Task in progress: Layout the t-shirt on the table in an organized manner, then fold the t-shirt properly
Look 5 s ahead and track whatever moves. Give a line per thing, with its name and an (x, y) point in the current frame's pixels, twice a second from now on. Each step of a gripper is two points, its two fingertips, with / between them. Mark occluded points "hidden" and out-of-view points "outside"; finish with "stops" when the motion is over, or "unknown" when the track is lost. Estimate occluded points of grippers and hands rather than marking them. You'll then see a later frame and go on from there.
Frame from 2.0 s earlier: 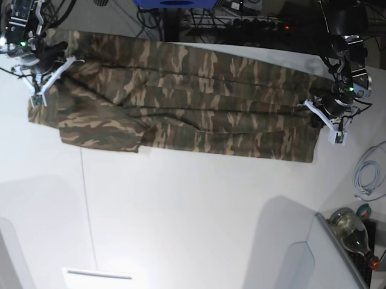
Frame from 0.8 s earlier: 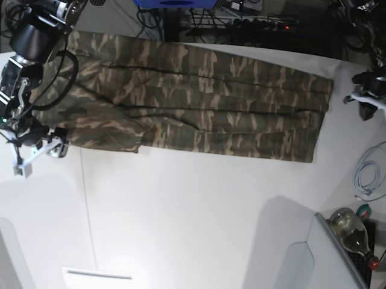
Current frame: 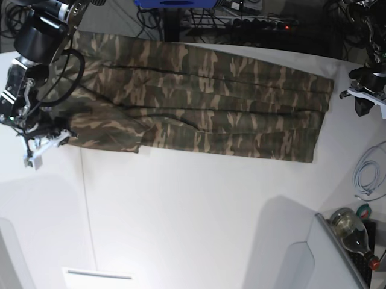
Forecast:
camouflage t-shirt: (172, 99) (172, 99) (173, 98) (173, 98) (173, 98) (173, 98) (173, 102) (174, 111) stops
robot's left gripper: (362, 114)/(362, 114) (361, 109)/(360, 109) (360, 110)/(360, 110) (360, 111)/(360, 111) (361, 111)/(361, 111) (317, 117)/(317, 117) (299, 113)/(299, 113) (299, 124)/(299, 124) (346, 116)/(345, 116) (355, 102)/(332, 108) (333, 115)/(310, 123)
robot's right gripper: (64, 144)/(59, 142) (58, 139)/(58, 139) (70, 102)/(70, 102) (78, 71)/(77, 71) (103, 55)/(97, 55) (82, 92)/(82, 92) (72, 109)/(72, 109) (71, 116)/(71, 116) (54, 127)/(53, 127) (57, 121)/(57, 121) (59, 119)/(58, 119)

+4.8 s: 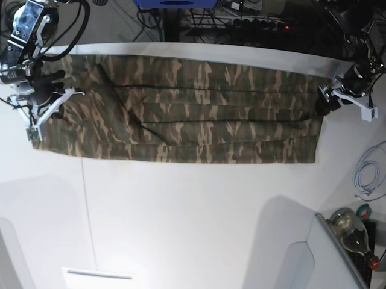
camouflage t-shirt: (174, 110) (174, 110) (178, 110) (181, 110) (170, 110) (154, 110) (150, 110) (147, 109) stops
robot's left gripper: (343, 105)/(320, 114) (322, 117)/(302, 125) (306, 117)/(305, 117) (321, 127)/(320, 127) (232, 118)/(230, 117) (209, 120)/(207, 119) (195, 127)/(193, 126) (174, 112)/(172, 111) (179, 119)/(177, 117) (177, 117)/(175, 116) (178, 115)/(176, 113)

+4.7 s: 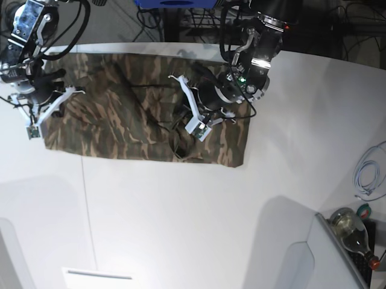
robot's left gripper: (178, 114)/(176, 113) (178, 115)/(176, 114) (175, 120)/(154, 102) (158, 119)/(137, 99) (220, 112)/(220, 112) (228, 101)/(228, 100) (254, 91)/(254, 90) (256, 94)/(256, 94) (257, 121)/(256, 121) (296, 123)/(296, 123) (276, 115)/(276, 115)
robot's right gripper: (59, 118)/(58, 118) (59, 118)/(58, 118) (59, 118)/(58, 118) (59, 118)/(59, 118) (78, 127)/(77, 127) (103, 136)/(102, 136) (169, 151)/(169, 151) (180, 150)/(180, 150) (135, 170)/(134, 170) (29, 115)/(6, 102) (57, 112)/(38, 102)

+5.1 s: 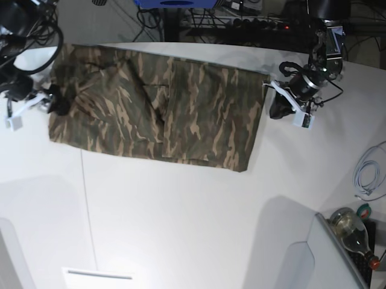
camouflage t-shirt: (154, 108) (152, 107) (149, 106) (145, 108) (152, 111) (168, 114) (180, 113) (181, 113) (181, 113) (183, 113) (185, 111)
robot's left gripper: (272, 115)/(272, 115) (253, 114)/(253, 114) (245, 112)/(245, 112) (229, 111)/(229, 111) (223, 112)/(223, 112) (221, 113)/(221, 113) (221, 114)/(221, 114) (226, 112)/(226, 112) (274, 106)/(274, 106) (334, 93)/(334, 93) (337, 91)/(337, 91)
robot's right gripper: (68, 111)/(48, 102) (85, 102)/(63, 96) (86, 102)/(72, 98) (74, 109)/(73, 108) (108, 121)/(106, 121) (157, 126)/(155, 127) (189, 117)/(188, 118) (188, 117)/(186, 118) (196, 118)/(183, 120) (226, 120)/(209, 126) (229, 143)/(208, 149)

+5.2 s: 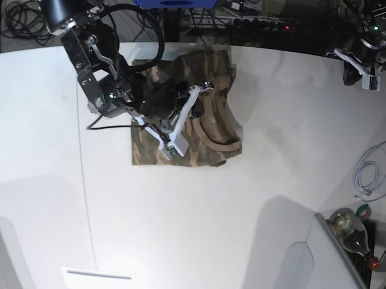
camouflage t-shirt: (186, 111) (186, 111) (193, 108) (192, 109) (192, 109) (191, 107) (191, 107) (191, 108) (190, 108) (190, 109) (202, 112)
robot's left gripper: (347, 84)/(347, 84) (345, 86)/(345, 85) (311, 84)/(311, 84) (222, 107)/(222, 107) (226, 101)/(226, 100) (249, 118)/(248, 118) (251, 108)/(251, 108) (272, 110)/(272, 110) (283, 142)/(261, 137) (240, 124)/(214, 116) (229, 121)/(226, 120)
robot's right gripper: (199, 117)/(199, 117) (207, 94)/(206, 94) (204, 119)/(203, 120) (159, 86)/(158, 86) (154, 77)/(153, 77) (157, 85)/(156, 85) (147, 154)/(146, 154) (135, 154)/(134, 154) (123, 149)/(122, 149) (122, 141)/(121, 141) (120, 136)/(120, 136)

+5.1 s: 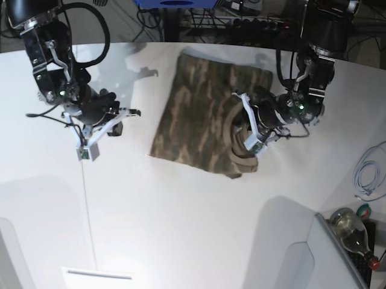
camouflage t-shirt: (211, 114) (191, 106) (177, 100) stops
robot's left gripper: (237, 125)/(234, 122) (227, 135)/(227, 131) (185, 128)/(185, 124) (178, 127)/(179, 124) (167, 159)/(171, 124) (210, 152)/(207, 145) (295, 101)/(295, 101) (327, 94)/(327, 94) stops
robot's right gripper: (117, 137)/(117, 137) (118, 130)/(117, 130) (93, 120)/(92, 120) (93, 116)/(93, 116) (93, 117)/(93, 117) (98, 113)/(97, 113) (104, 156)/(102, 155) (165, 163)/(138, 166) (148, 166)/(141, 167) (136, 171)/(135, 171) (155, 173)/(128, 170)

